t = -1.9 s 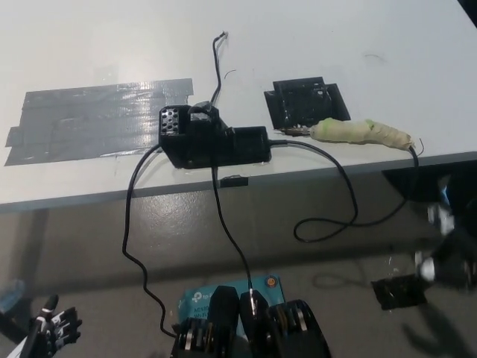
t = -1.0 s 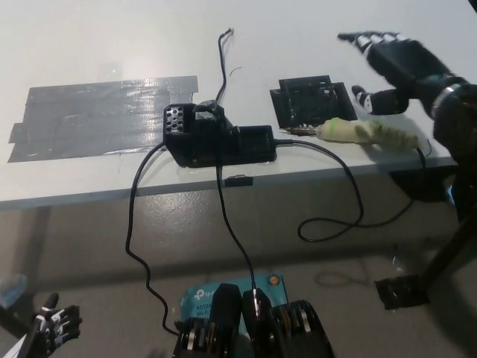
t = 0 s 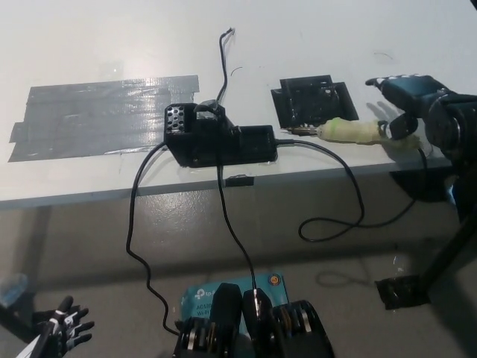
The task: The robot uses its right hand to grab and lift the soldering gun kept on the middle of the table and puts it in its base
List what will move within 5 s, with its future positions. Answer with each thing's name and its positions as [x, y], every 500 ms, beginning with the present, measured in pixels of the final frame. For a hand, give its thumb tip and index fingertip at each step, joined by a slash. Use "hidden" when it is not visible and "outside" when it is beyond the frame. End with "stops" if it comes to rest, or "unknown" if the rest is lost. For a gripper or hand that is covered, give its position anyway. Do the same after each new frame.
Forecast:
soldering iron with yellow-green wrapped handle: [360, 133] [356, 130] [355, 129] [353, 131] [350, 132] [350, 131] [349, 134] [348, 133] [350, 125] [352, 128] [344, 136]
right robot hand: [380, 125] [382, 133] [380, 140] [378, 146] [366, 136] [357, 136] [354, 151] [354, 147] [351, 130] [355, 133] [346, 151]
left robot hand: [70, 298]/[87, 310] [74, 298]/[92, 310] [76, 298]/[93, 310] [74, 298]/[91, 310] [73, 302]/[91, 314] [73, 303]/[95, 316] [82, 306]/[103, 320] [93, 307]/[113, 320] [102, 299]/[121, 311] [112, 292]/[131, 304] [119, 290]/[140, 302]

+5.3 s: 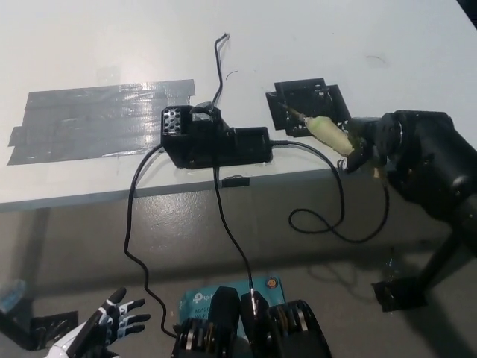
soldering iron with yellow-green wrapped handle: [340, 142] [345, 134] [348, 130] [352, 133] [360, 140] [367, 148] [369, 146] [369, 127] [350, 111] [333, 109] [337, 99]
right robot hand: [341, 162] [349, 150] [351, 148] [355, 149] [363, 154] [370, 161] [372, 158] [372, 139] [354, 122] [339, 119] [344, 108]
left robot hand: [123, 289]/[145, 301] [134, 290]/[155, 303] [141, 293]/[162, 306] [142, 298]/[162, 311] [136, 305]/[156, 318] [131, 312]/[151, 326] stops

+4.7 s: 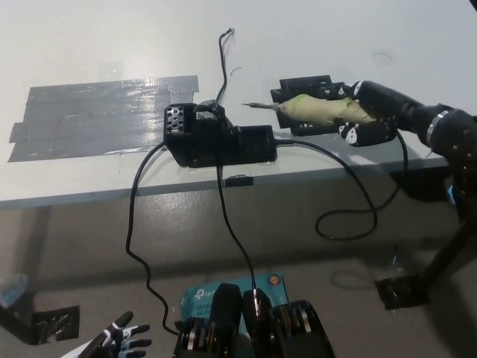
soldering iron with yellow-green wrapped handle: [329, 112] [342, 91] [319, 89] [303, 97] [307, 110] [303, 107] [310, 100] [305, 107] [303, 107] [313, 95] [317, 87]
right robot hand: [338, 122] [348, 99] [328, 99] [317, 107] [318, 119] [311, 116] [318, 109] [311, 116] [309, 115] [318, 104] [322, 96]
left robot hand: [131, 312]/[148, 327] [133, 313]/[151, 327] [136, 313]/[154, 327] [137, 313]/[155, 327] [139, 309]/[156, 323] [143, 310]/[160, 324] [144, 312]/[161, 326] [147, 314]/[164, 328] [148, 315]/[164, 330] [150, 321]/[166, 337] [151, 326]/[168, 341]

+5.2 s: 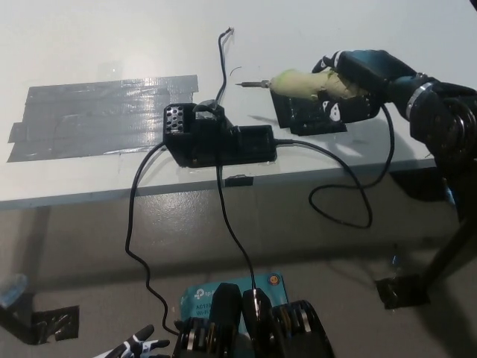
soldering iron with yellow-green wrapped handle: [316, 86] [305, 90] [302, 102] [299, 109] [294, 113] [287, 107] [276, 100] [266, 97] [261, 92] [255, 91] [249, 94]
right robot hand: [322, 95] [312, 101] [309, 112] [307, 119] [302, 122] [296, 116] [286, 109] [275, 107] [269, 101] [262, 99] [256, 103]
left robot hand: [152, 327]/[169, 342] [152, 327]/[169, 342] [153, 325]/[170, 341] [157, 323]/[173, 338] [161, 320]/[177, 334] [164, 319]/[180, 333] [170, 316]/[185, 330] [180, 314]/[195, 328] [189, 316]/[203, 330] [194, 313]/[208, 327] [198, 313]/[212, 327]

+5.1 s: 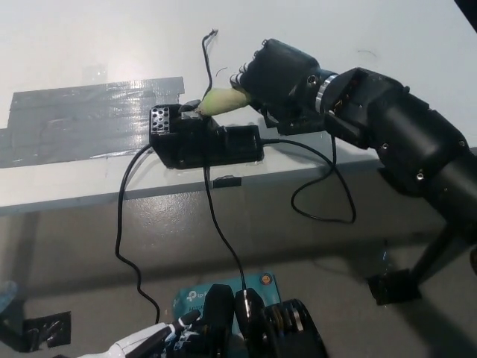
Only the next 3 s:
soldering iron with yellow-green wrapped handle: [247, 95] [249, 91] [257, 88] [261, 87] [260, 88] [258, 89] [256, 89]
right robot hand: [255, 104] [254, 114] [241, 122] [238, 132] [321, 192] [426, 266] hidden
left robot hand: [199, 312]/[212, 327] [198, 312]/[212, 327] [197, 313]/[210, 327] [194, 318]/[208, 331] [192, 322]/[205, 334] [187, 320]/[200, 334] [170, 313]/[186, 328]

